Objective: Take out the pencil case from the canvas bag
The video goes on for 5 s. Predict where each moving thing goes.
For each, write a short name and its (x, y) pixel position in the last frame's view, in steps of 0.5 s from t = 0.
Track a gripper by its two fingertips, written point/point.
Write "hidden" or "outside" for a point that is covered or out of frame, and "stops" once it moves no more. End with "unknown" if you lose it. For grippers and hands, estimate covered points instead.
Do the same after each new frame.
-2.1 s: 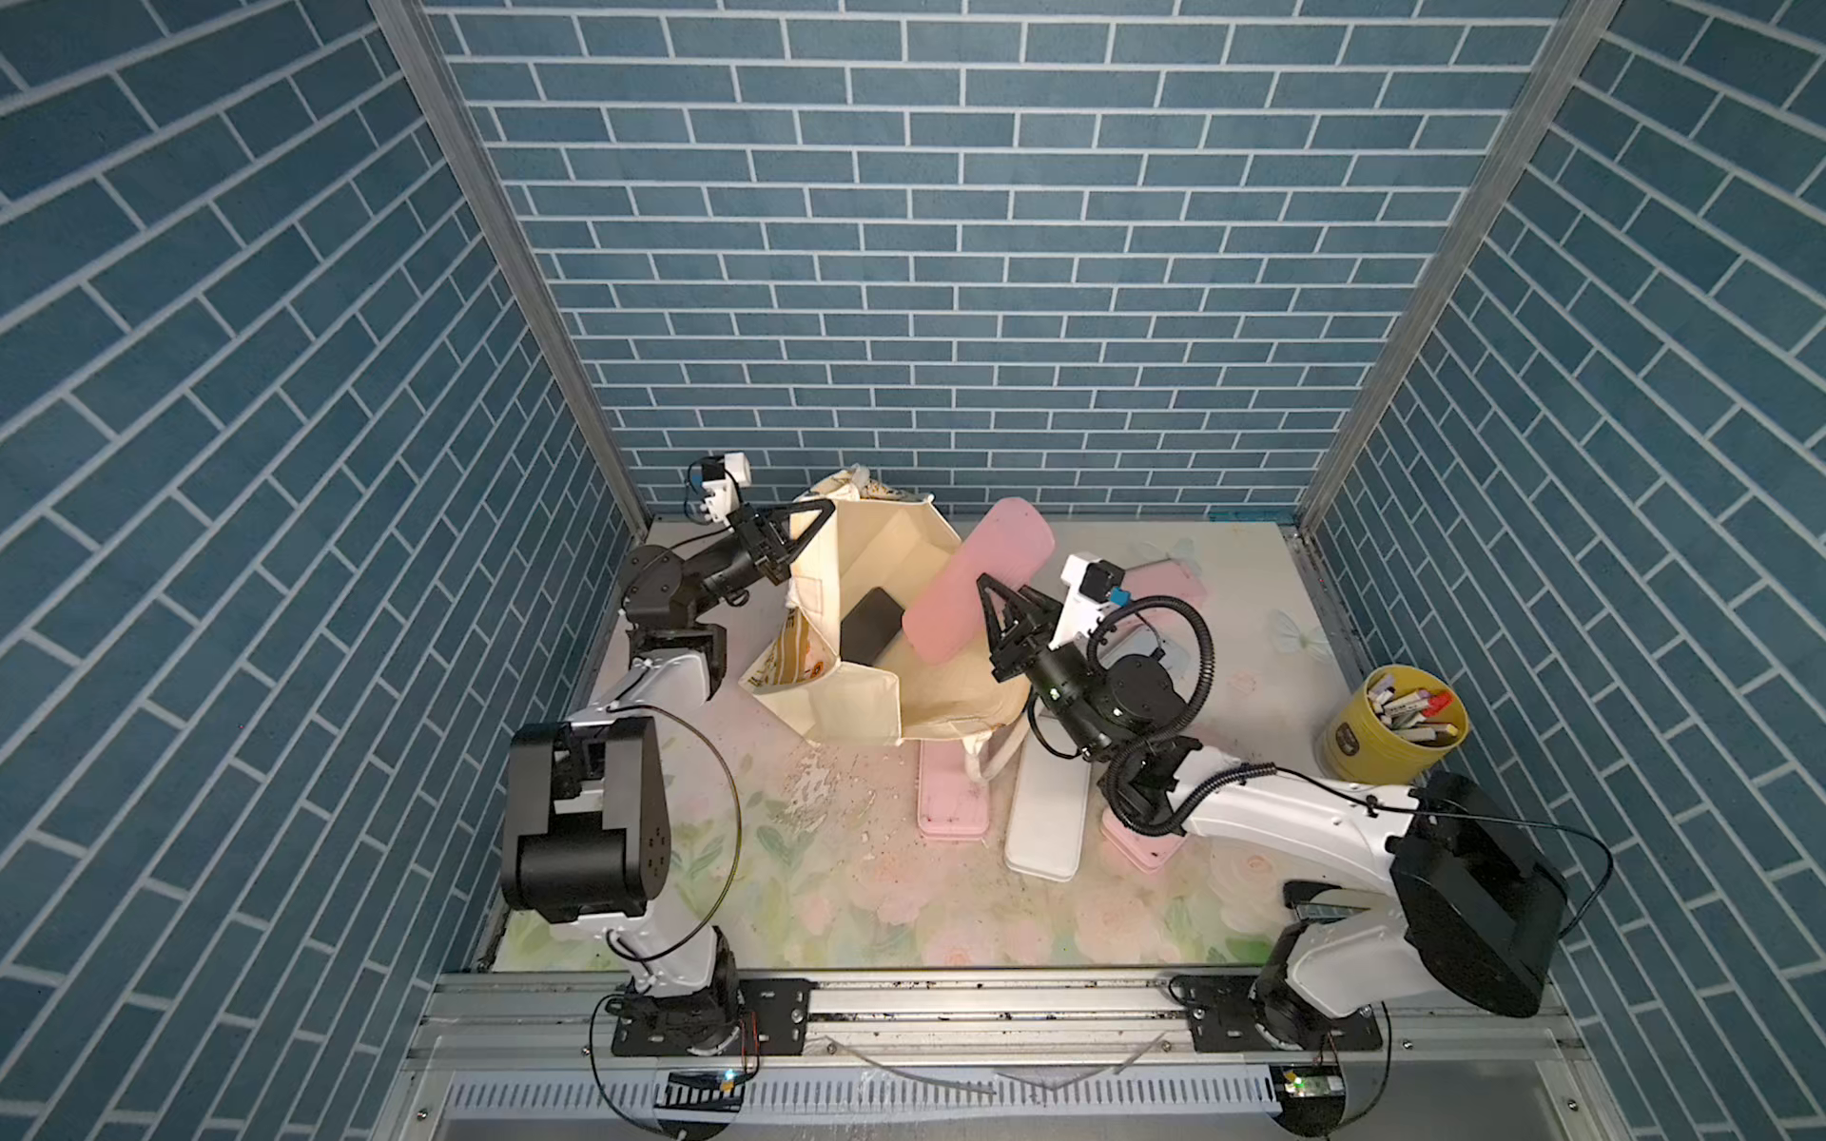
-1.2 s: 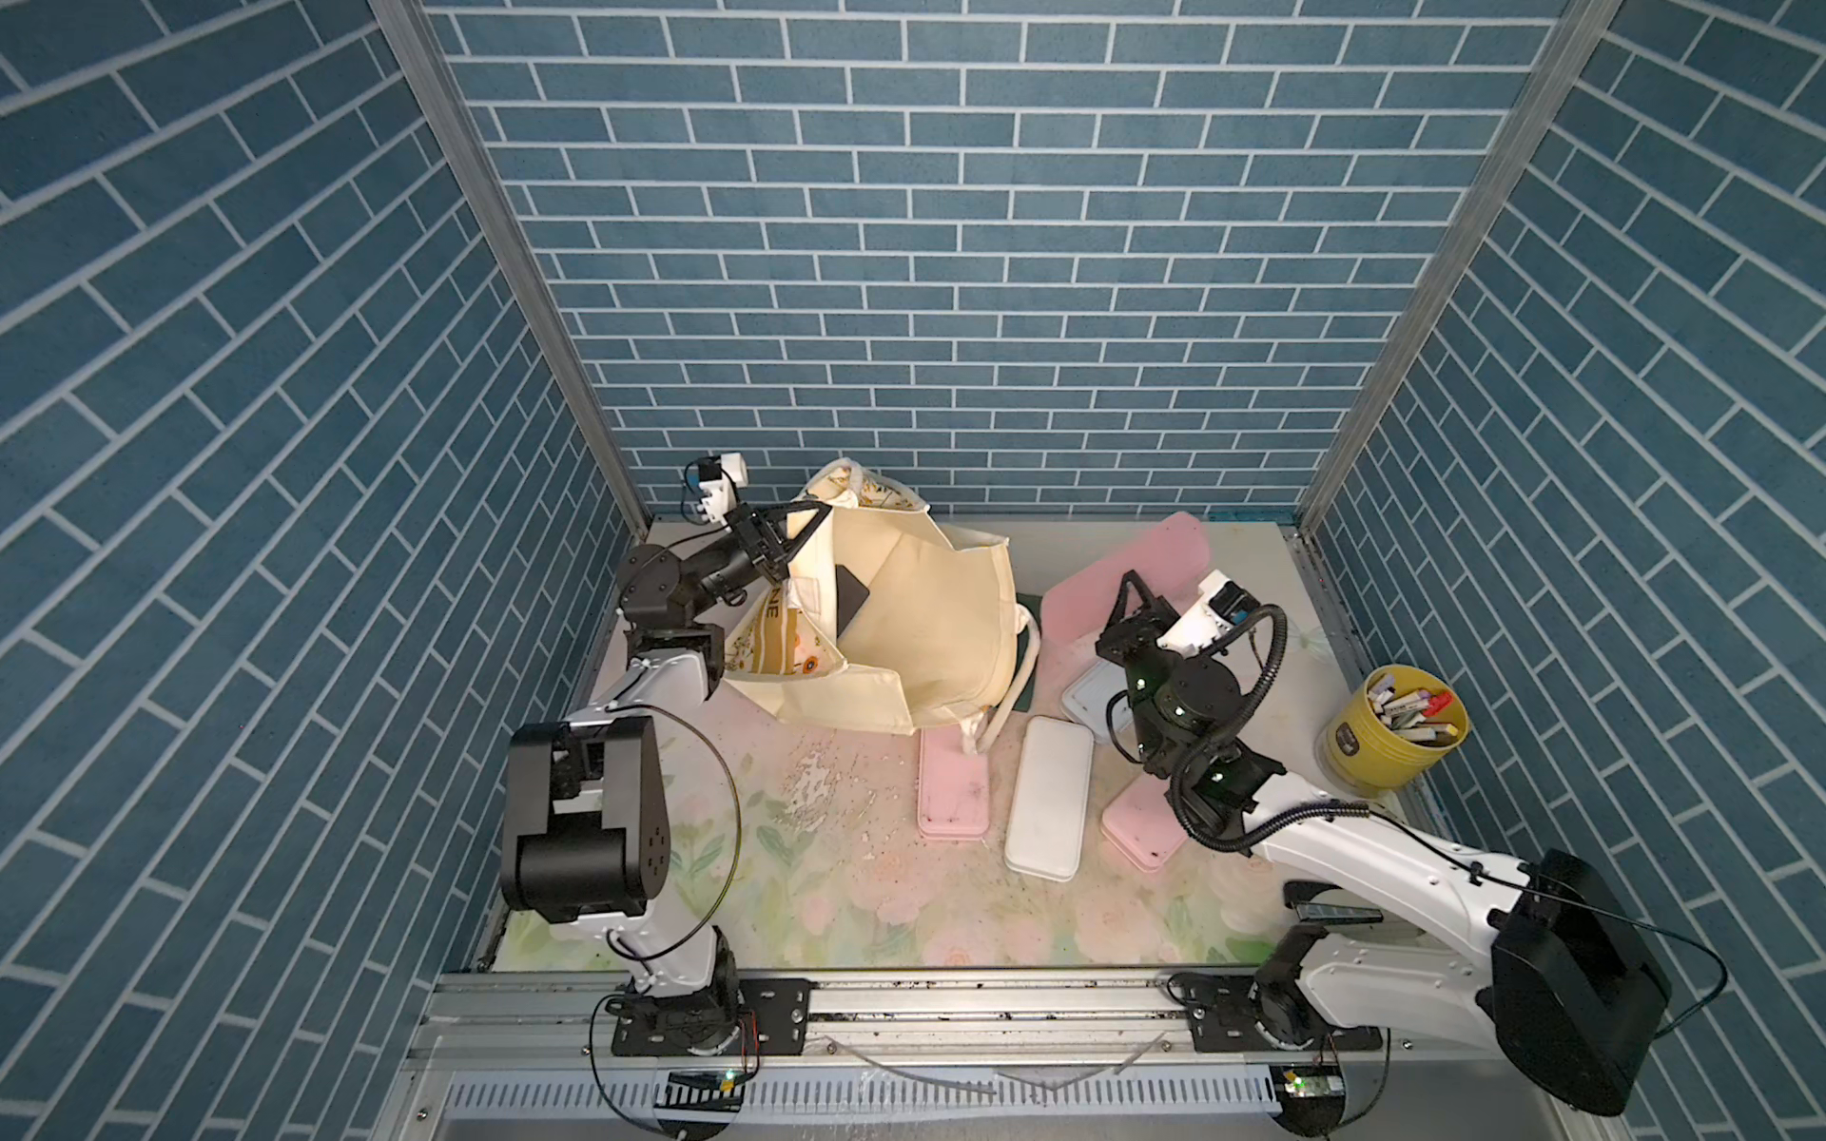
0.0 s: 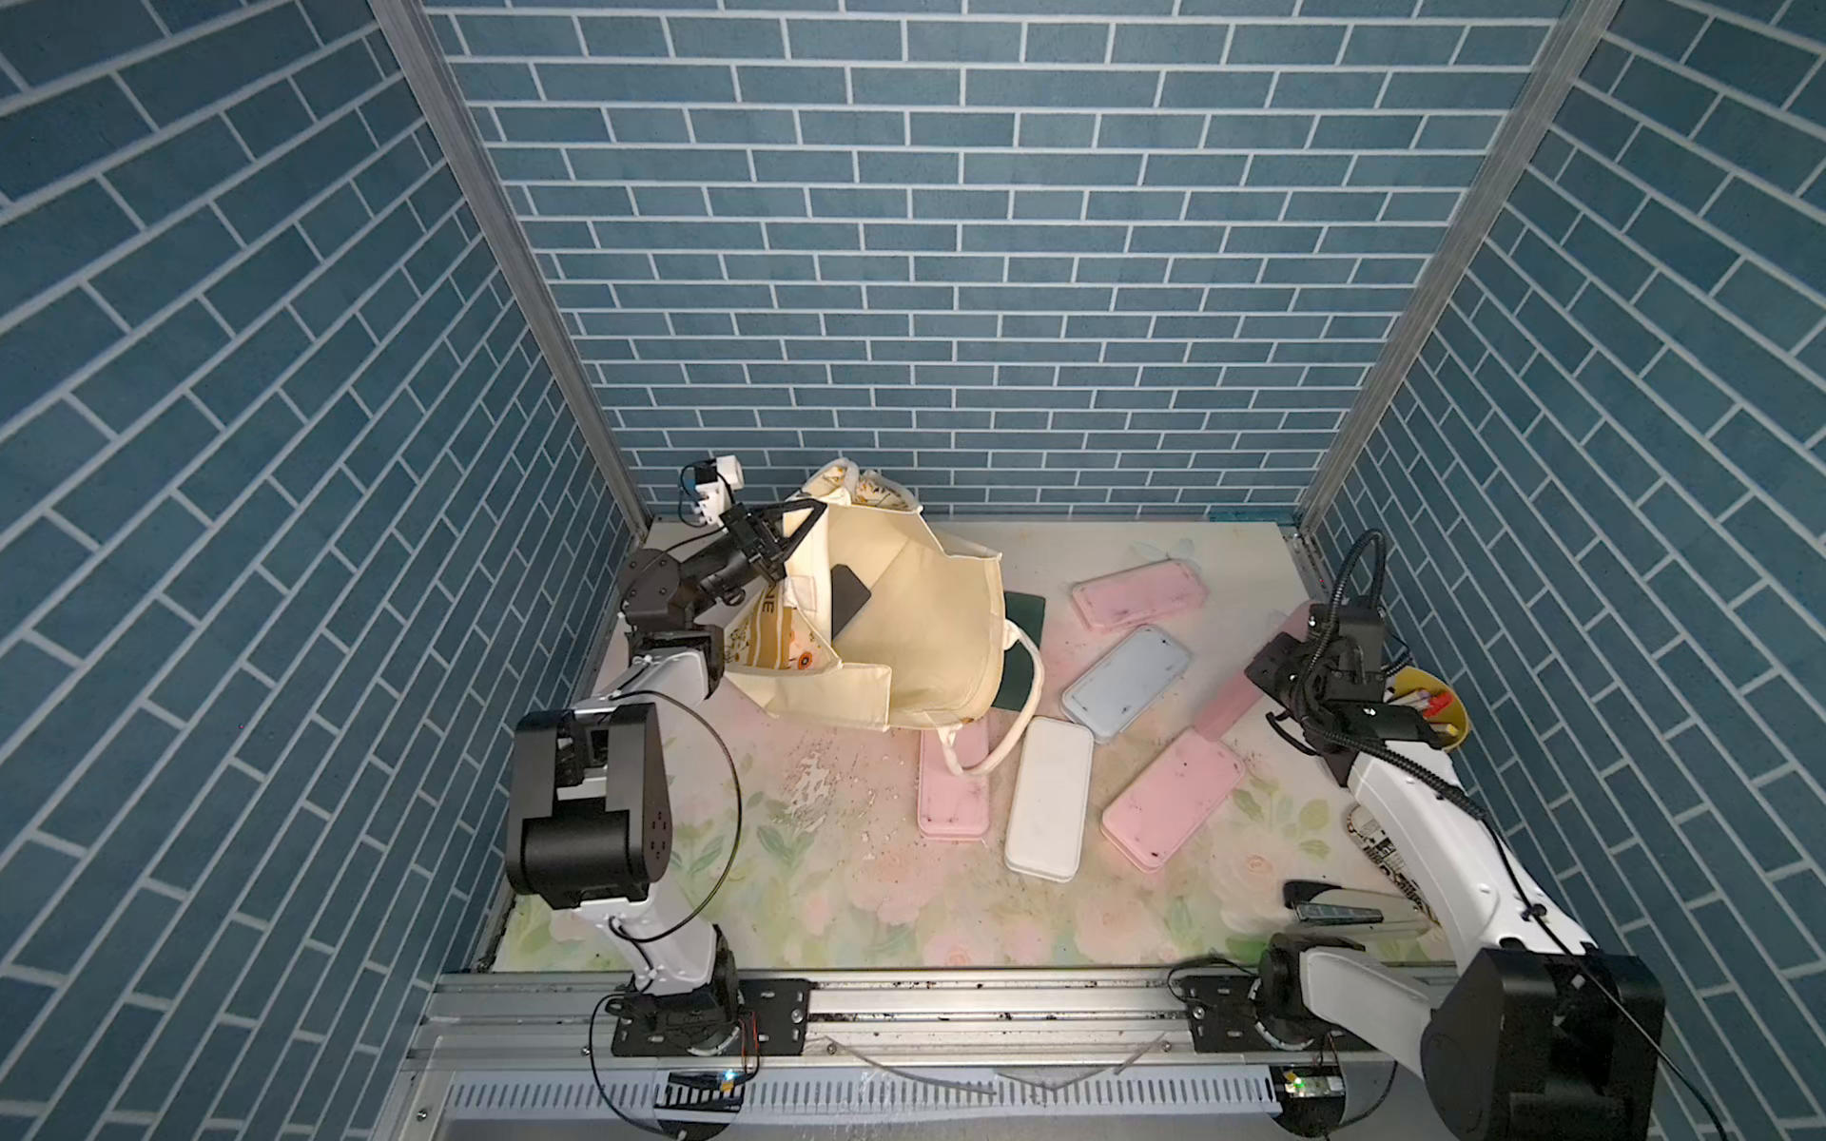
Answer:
dusty rose pencil case: (1255, 673) (1245, 683) (1240, 685) (1237, 688) (1229, 686) (1220, 676) (1208, 672) stops
robot's right gripper: (1268, 655)/(1279, 664) (1247, 668)/(1258, 677) (1242, 668)/(1253, 676) (1244, 670)/(1255, 679) (1235, 666)/(1245, 675) (1235, 649)/(1245, 657) (1218, 654)/(1227, 662) (1204, 645)/(1212, 654) (1211, 649)/(1232, 670) (1220, 633)/(1246, 656) (1080, 589)/(1110, 594)

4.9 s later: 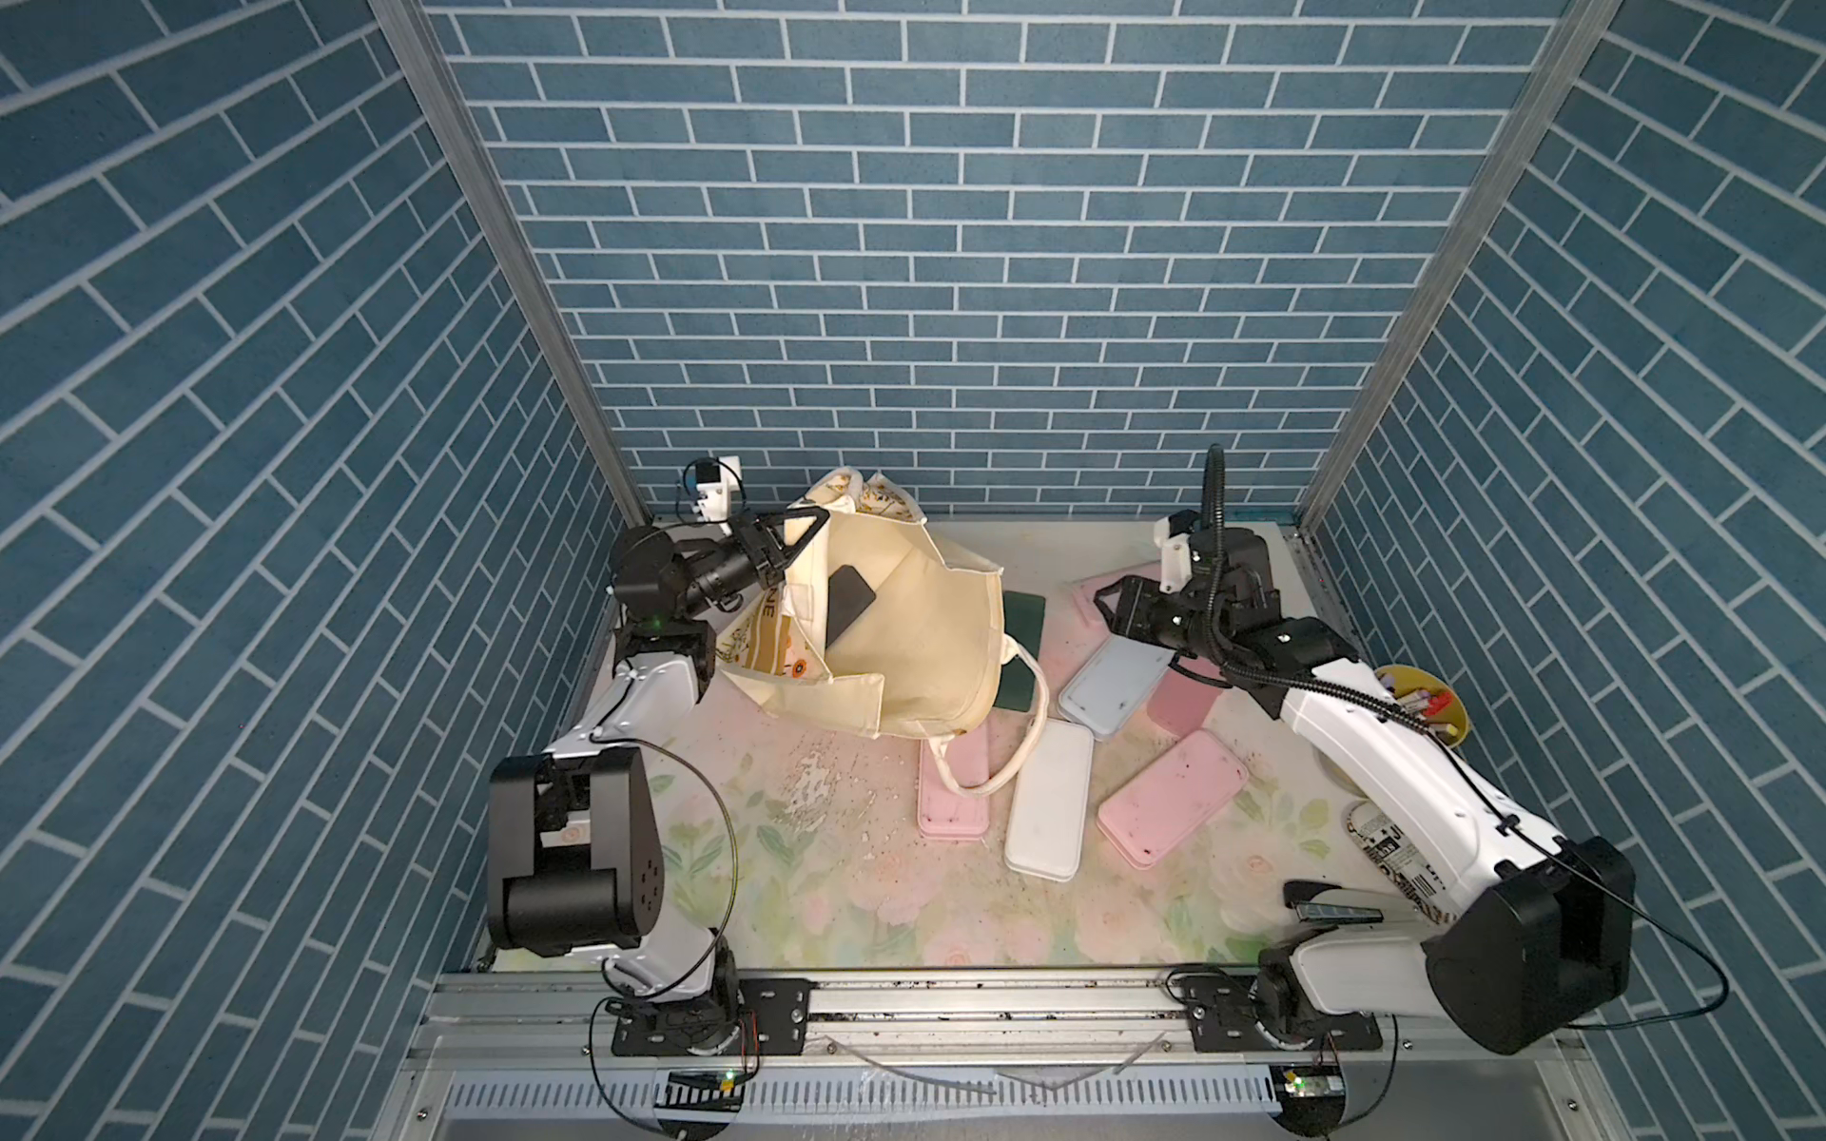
cream canvas bag: (867, 616) (870, 619) (878, 619) (883, 619) (894, 619) (896, 619) (901, 614) (903, 615) (904, 616) (904, 616) (922, 622)
black pencil case: (836, 613) (842, 613) (853, 620) (860, 621) (866, 617) (867, 614) stops
robot's left gripper: (826, 513)/(826, 513) (826, 508)/(826, 508) (831, 509)/(831, 508) (836, 508)/(836, 507) (857, 512)/(857, 511) stops
robot's right gripper: (1099, 596)/(1127, 604) (921, 590)/(948, 580) (843, 640)/(871, 617) (855, 610)/(890, 594) (870, 602)/(908, 609) (866, 590)/(900, 610) (863, 570)/(892, 594) (854, 569)/(883, 599) (856, 571)/(881, 601) (856, 572)/(880, 601) (874, 572)/(902, 599)

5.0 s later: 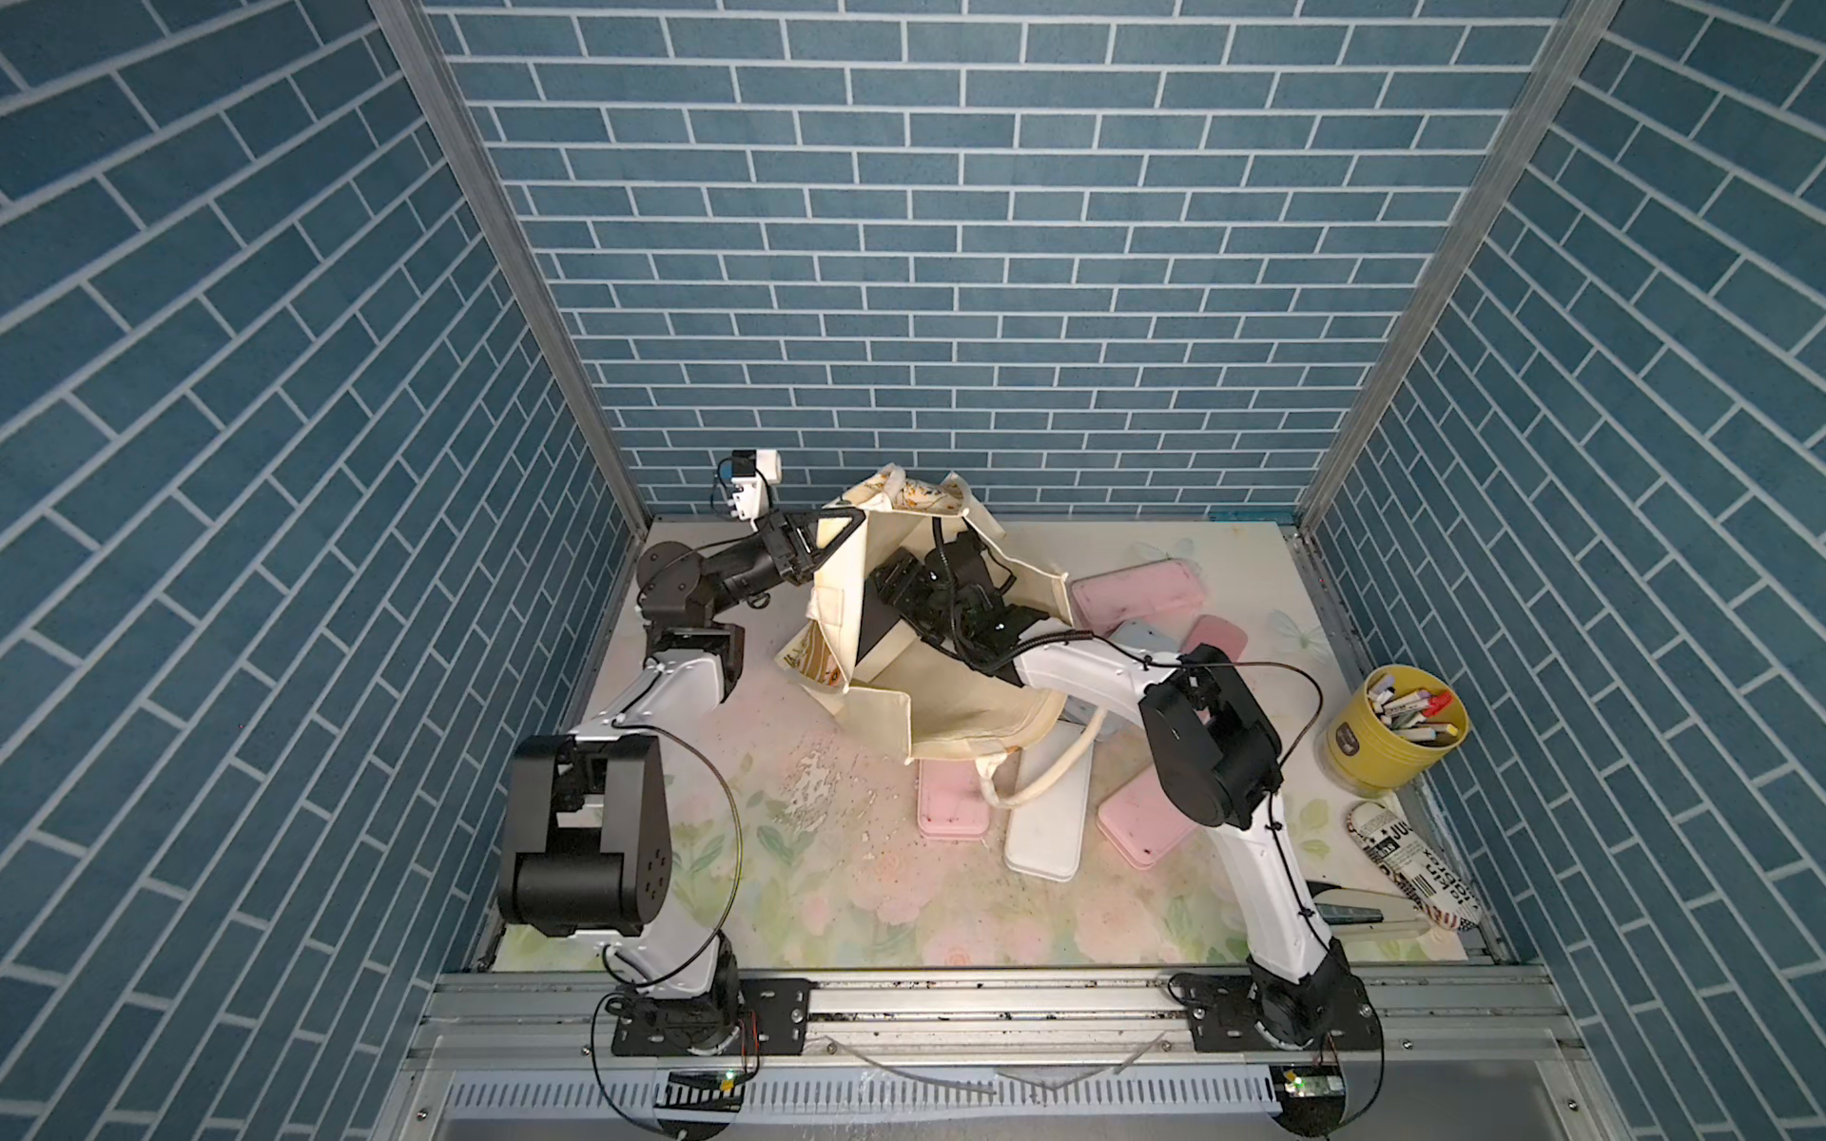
cream canvas bag: (922, 622) (899, 606) (876, 597) (856, 594) (836, 591) (817, 588) stops
black pencil case: (879, 608) (881, 595) (888, 584) (901, 580) (914, 581) (928, 582) (927, 685) (870, 793) (867, 830) (881, 832) (884, 835)
robot's left gripper: (862, 515)/(862, 515) (829, 508)/(829, 507) (812, 506)/(812, 505) (780, 511)/(779, 510) (741, 519)/(740, 518) (722, 527)/(717, 517) (703, 511)/(694, 496) (639, 503)/(628, 487) stops
robot's right gripper: (874, 572)/(902, 599) (873, 566)/(906, 588) (886, 549)/(922, 567) (896, 512)/(932, 527) (930, 488)/(965, 497) (930, 528)/(960, 514) (903, 661)/(929, 630) (829, 783)/(856, 743) (819, 824)/(846, 781) (839, 831)/(865, 788) (836, 832)/(862, 788)

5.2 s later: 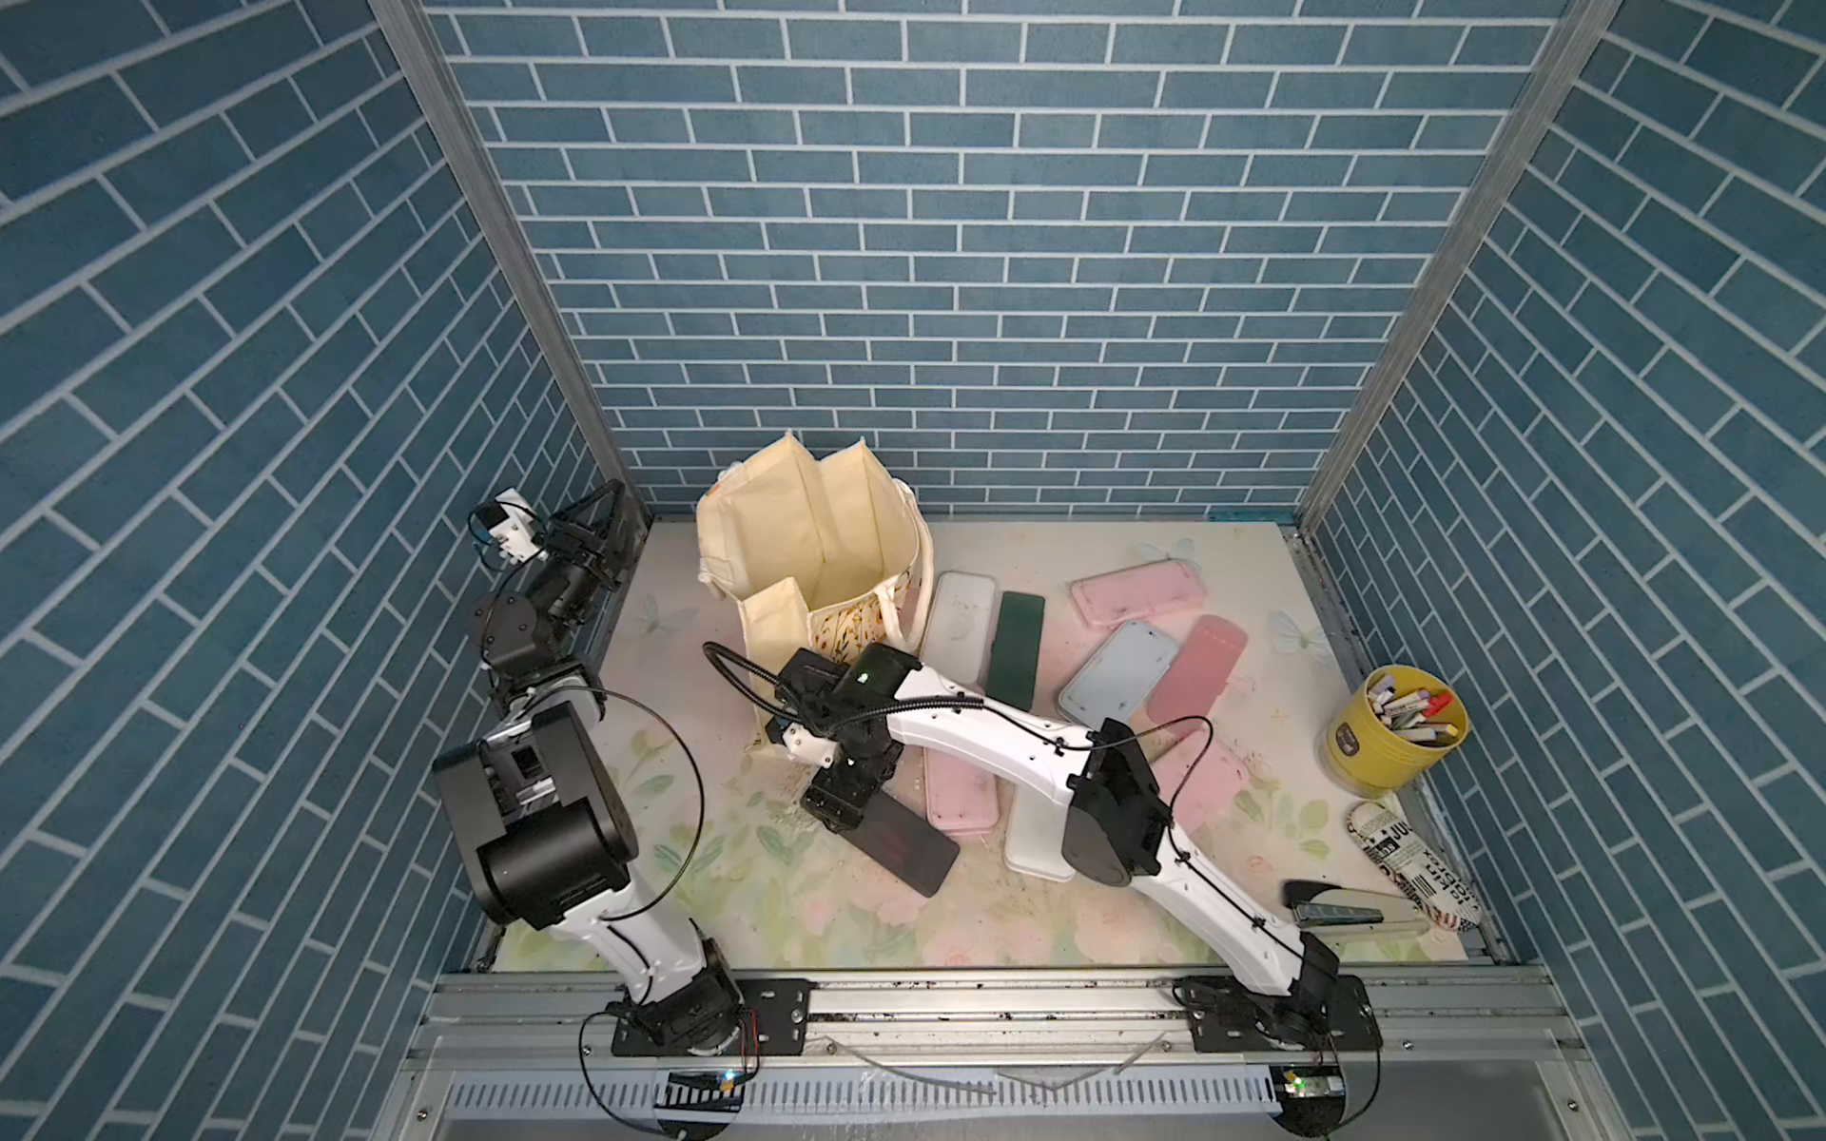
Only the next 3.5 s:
robot's left gripper: (631, 501)/(620, 485) (629, 497)/(619, 482) (540, 546)/(590, 520) (578, 741)/(627, 699) (643, 729)/(702, 706) (678, 704)/(734, 693) (680, 695)/(743, 684) (687, 685)/(757, 677)
robot's right gripper: (831, 830)/(859, 784) (821, 809)/(849, 761) (961, 624)/(1006, 573) (1195, 606)/(1258, 608) (1240, 656)/(1300, 669) (1227, 689)/(1285, 700) (1221, 670)/(1290, 682) (1224, 669)/(1293, 681)

